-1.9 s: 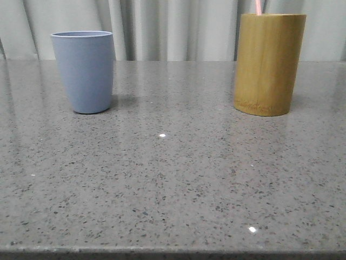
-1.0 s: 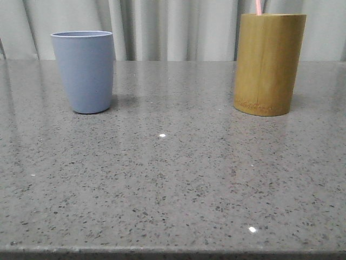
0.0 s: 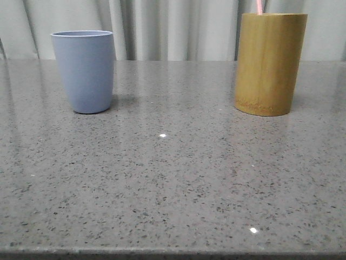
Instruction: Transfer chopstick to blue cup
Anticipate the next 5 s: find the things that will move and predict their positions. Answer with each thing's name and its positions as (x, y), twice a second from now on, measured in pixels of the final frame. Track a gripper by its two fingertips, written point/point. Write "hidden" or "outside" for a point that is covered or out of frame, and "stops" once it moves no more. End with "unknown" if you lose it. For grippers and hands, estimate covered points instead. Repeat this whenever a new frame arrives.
blue cup: (84, 71) (84, 71) (84, 71) (84, 71) (84, 71) (84, 71) (82, 71) (134, 56) (168, 65) (174, 71) (175, 71)
black gripper: outside outside outside outside outside (43, 43)/(72, 41) (51, 50)/(64, 47) (107, 38)/(116, 36) (144, 46)/(154, 44) (146, 35)/(166, 33) outside

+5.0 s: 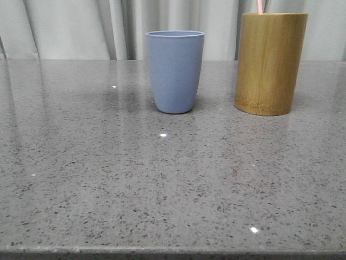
pink chopstick: (263, 43) (263, 43) (263, 43) (263, 43) (263, 43) (263, 43) hidden hidden hidden hidden (169, 43)

